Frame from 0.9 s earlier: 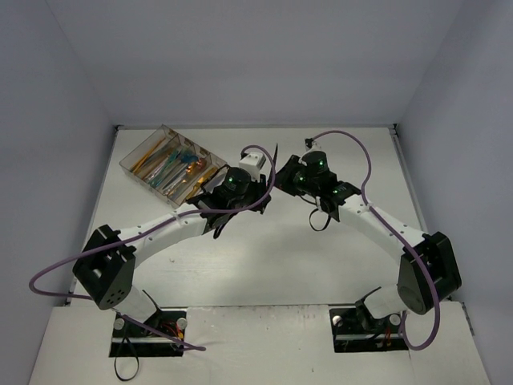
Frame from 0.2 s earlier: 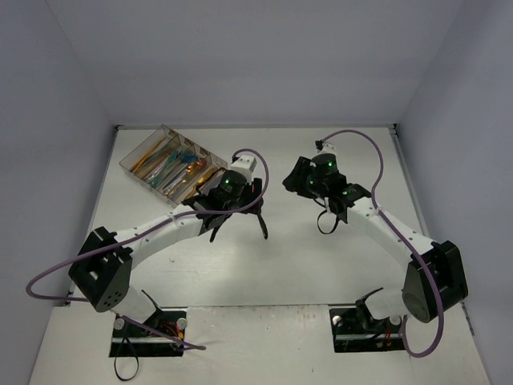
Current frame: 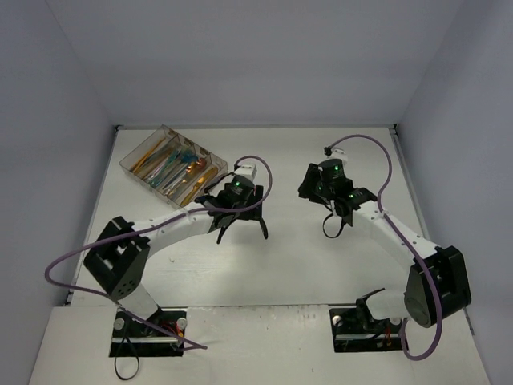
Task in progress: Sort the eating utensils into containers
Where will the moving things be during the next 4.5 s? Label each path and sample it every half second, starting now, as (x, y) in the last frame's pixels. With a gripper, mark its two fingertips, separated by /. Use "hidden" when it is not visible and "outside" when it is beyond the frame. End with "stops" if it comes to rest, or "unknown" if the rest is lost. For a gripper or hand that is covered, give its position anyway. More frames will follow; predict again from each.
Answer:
black knife: (258, 210) (258, 210) (258, 210) (250, 209) (240, 207) hidden (195, 183) (200, 187) stops
robot's left gripper: (244, 208)/(258, 210) (251, 211)/(265, 209) (248, 217)/(261, 216) (248, 213)/(249, 213) (236, 210)/(237, 210) (199, 171)/(200, 172) (195, 180)/(196, 181) (189, 170)/(200, 179) (123, 164)/(157, 167) (98, 202)/(134, 198)
robot's right gripper: (301, 190)/(311, 193) (317, 203)/(327, 206) (320, 205)/(330, 207) (320, 206)/(331, 208) (320, 206)/(331, 208) (320, 206)/(331, 208) (319, 206)/(329, 209) (320, 204)/(334, 207) (343, 184)/(372, 190) (377, 185)/(411, 196)

